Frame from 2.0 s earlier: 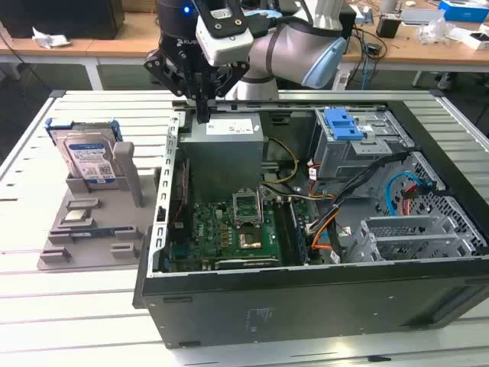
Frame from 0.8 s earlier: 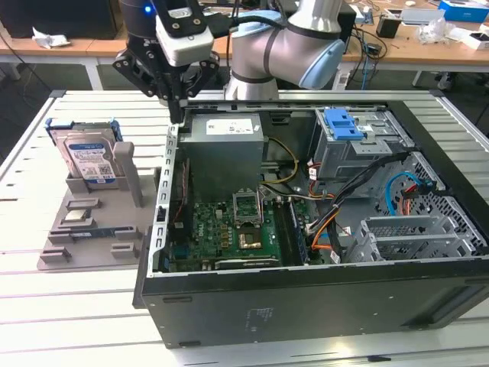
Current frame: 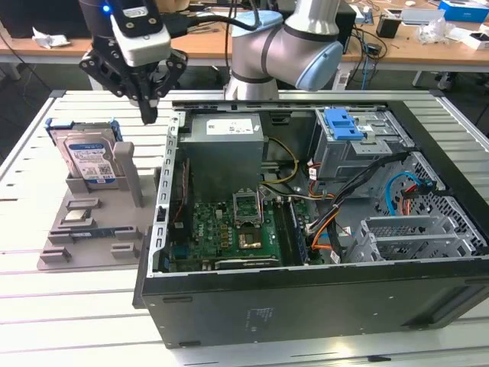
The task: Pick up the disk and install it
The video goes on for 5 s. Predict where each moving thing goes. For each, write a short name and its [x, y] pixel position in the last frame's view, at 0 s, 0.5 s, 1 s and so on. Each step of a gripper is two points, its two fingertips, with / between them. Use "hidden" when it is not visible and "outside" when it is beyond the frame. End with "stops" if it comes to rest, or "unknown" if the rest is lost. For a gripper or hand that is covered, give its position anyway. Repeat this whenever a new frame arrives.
gripper: [147, 117]/[147, 117] [135, 117]/[134, 117] [119, 118]/[119, 118] [106, 118]/[106, 118] [91, 118]/[91, 118] [72, 118]/[72, 118] [57, 118]/[57, 118] [39, 118]/[39, 118] [25, 119]/[24, 119] [14, 119]/[13, 119] [16, 115]/[16, 115]

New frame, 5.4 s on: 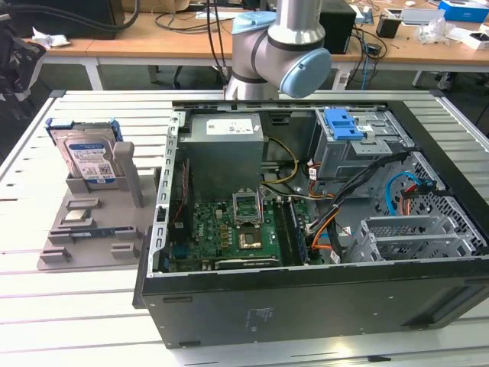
gripper: [22, 112]/[21, 112] [32, 111]/[32, 111] [37, 110]/[37, 110] stops

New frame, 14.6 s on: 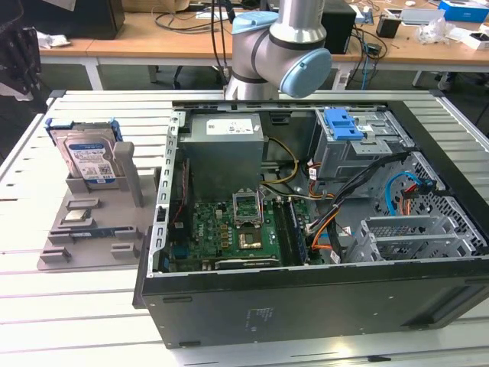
gripper: [34, 109]/[34, 109] [38, 101]/[29, 116] [39, 99]/[28, 117] [39, 99]/[28, 117] [40, 99]/[27, 117] [41, 98]/[28, 116] [44, 95]/[31, 112] [45, 93]/[34, 110] stops

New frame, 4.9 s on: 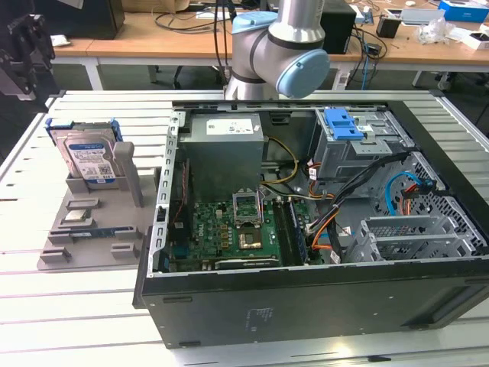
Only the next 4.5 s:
gripper: [48, 92]/[36, 109] [48, 92]/[37, 109] [49, 93]/[37, 109] [50, 94]/[38, 111] [51, 97]/[40, 114] [52, 99]/[41, 116] [54, 102]/[43, 119] [56, 105]/[45, 122] [60, 107]/[50, 123] [66, 110]/[57, 126]

